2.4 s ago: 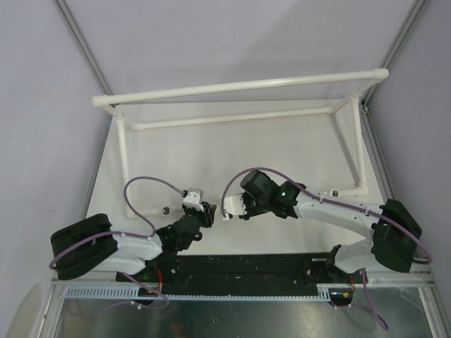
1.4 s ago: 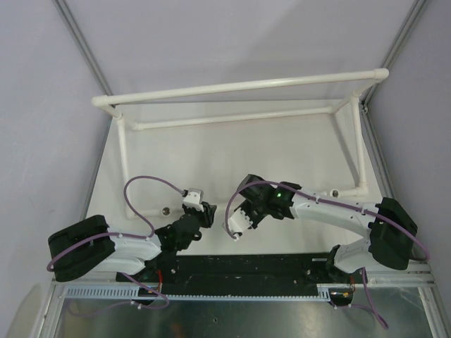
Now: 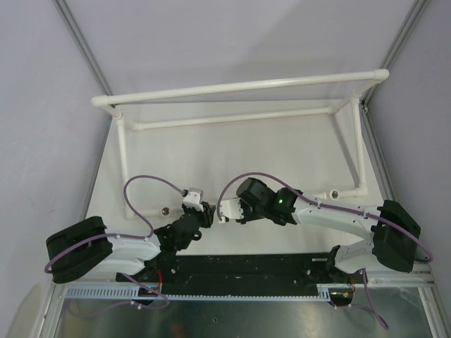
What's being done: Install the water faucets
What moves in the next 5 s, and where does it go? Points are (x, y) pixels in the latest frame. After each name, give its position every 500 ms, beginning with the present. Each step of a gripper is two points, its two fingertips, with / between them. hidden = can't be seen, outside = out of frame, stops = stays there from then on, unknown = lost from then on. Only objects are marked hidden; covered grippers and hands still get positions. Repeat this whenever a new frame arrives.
white pipe frame: (241, 140) (241, 140) (240, 140) (239, 140) (239, 140) (239, 140) (239, 141) (240, 141) (241, 143) (243, 150) (243, 150)
white faucet with chrome knob: hidden hidden hidden hidden hidden hidden (249, 211) (252, 214) (259, 211) (255, 202) (246, 224)
robot's left gripper: (207, 204)/(215, 206) (207, 204)/(215, 206) (206, 204)/(214, 206) (206, 204)/(214, 206) (205, 204)/(213, 205) (205, 204)/(213, 206) (205, 204)/(212, 206) (206, 205)/(214, 206) (206, 206)/(214, 208) (208, 201)/(225, 211) (220, 202)/(227, 223)
robot's right gripper: (250, 211)/(249, 204) (248, 211)/(249, 204) (246, 210)/(248, 204) (245, 209)/(249, 204) (244, 207)/(250, 204) (244, 207)/(250, 206) (242, 209)/(249, 211) (242, 223)/(247, 226) (256, 219)/(262, 219) (257, 217)/(261, 213) (249, 239)/(249, 233)

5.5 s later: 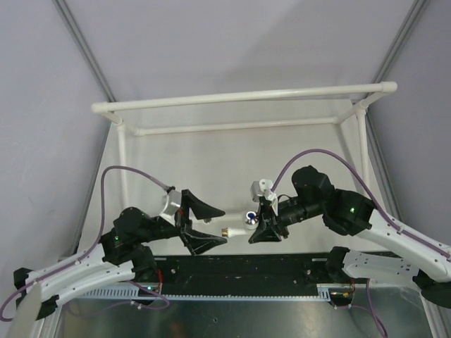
white faucet with chrome knob: (244, 226) (238, 224) (236, 223) (237, 222) (233, 214) (228, 209) (225, 208) (229, 207) (259, 199) hidden hidden
robot's left gripper: (226, 213)/(227, 238) (231, 219)/(232, 235) (233, 220)/(233, 237) (234, 226)/(234, 233) (230, 218)/(231, 225) (224, 212)/(224, 218) (223, 212)/(223, 219) (223, 204)/(222, 226) (204, 193)/(214, 209) (207, 205)/(226, 214) (205, 210)/(225, 219)
robot's right gripper: (249, 240)/(247, 233) (242, 239)/(241, 232) (242, 237)/(240, 231) (242, 237)/(241, 230) (234, 234)/(234, 210) (228, 226)/(229, 210) (224, 219)/(225, 210) (225, 217)/(225, 210) (261, 203)/(265, 199) (270, 208)/(276, 204) (258, 210)/(263, 205)

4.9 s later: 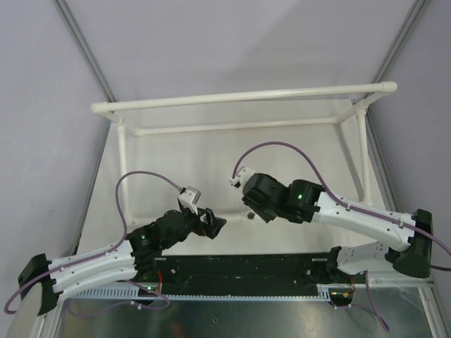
robot's left gripper: (206, 210)/(225, 218) (201, 211)/(221, 218) (202, 212)/(215, 216) stops
robot's right gripper: (261, 210)/(266, 205) (251, 212)/(255, 207) (251, 214)/(254, 208) (257, 217)/(260, 212) (257, 217)/(260, 212) (254, 215)/(258, 210) (255, 215)/(259, 210) (257, 216)/(261, 211) (256, 217)/(259, 211) (253, 220)/(253, 214) (255, 218)/(254, 212)

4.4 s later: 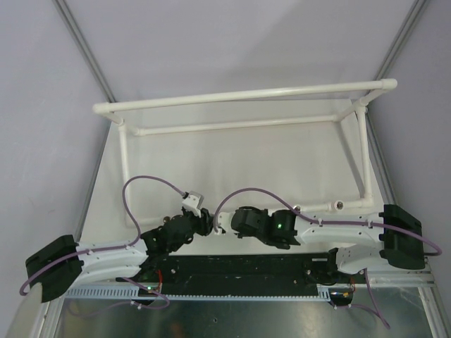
robot's right gripper: (253, 220)/(254, 214) (255, 219)/(254, 212) (254, 217)/(253, 211) (255, 218)/(254, 211) (253, 219)/(254, 213) (252, 221)/(253, 215) (251, 220)/(253, 215) (250, 220)/(254, 215) (250, 221)/(255, 218) (249, 230)/(255, 230) (252, 229)/(259, 229)

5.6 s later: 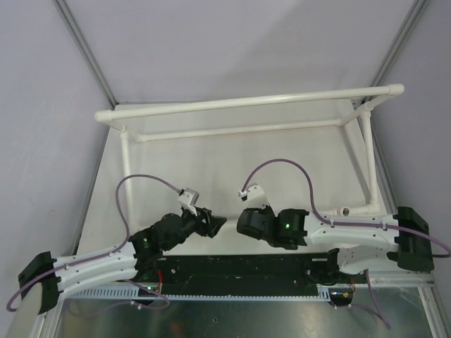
white faucet with chrome knob: hidden (263, 211) (263, 211) (264, 211) (263, 212) (259, 216) (248, 228) (245, 227) (245, 221) (246, 215) (246, 215)
robot's left gripper: (212, 211)/(225, 217) (208, 179)/(225, 178) (211, 184)/(230, 181) (208, 181)/(228, 177) (207, 179)/(227, 176) (205, 178)/(225, 175) (206, 189)/(224, 197) (220, 199)/(227, 220) (230, 202)/(233, 227) (239, 209)/(240, 227) (238, 211)/(239, 227)
robot's right gripper: (257, 224)/(262, 221) (263, 218)/(269, 215) (263, 218)/(269, 216) (263, 219)/(269, 217) (262, 221)/(268, 218) (261, 222)/(267, 220) (250, 240)/(254, 235) (251, 233)/(254, 228) (245, 236)/(246, 231) (243, 231)/(243, 226) (243, 229)/(244, 224)

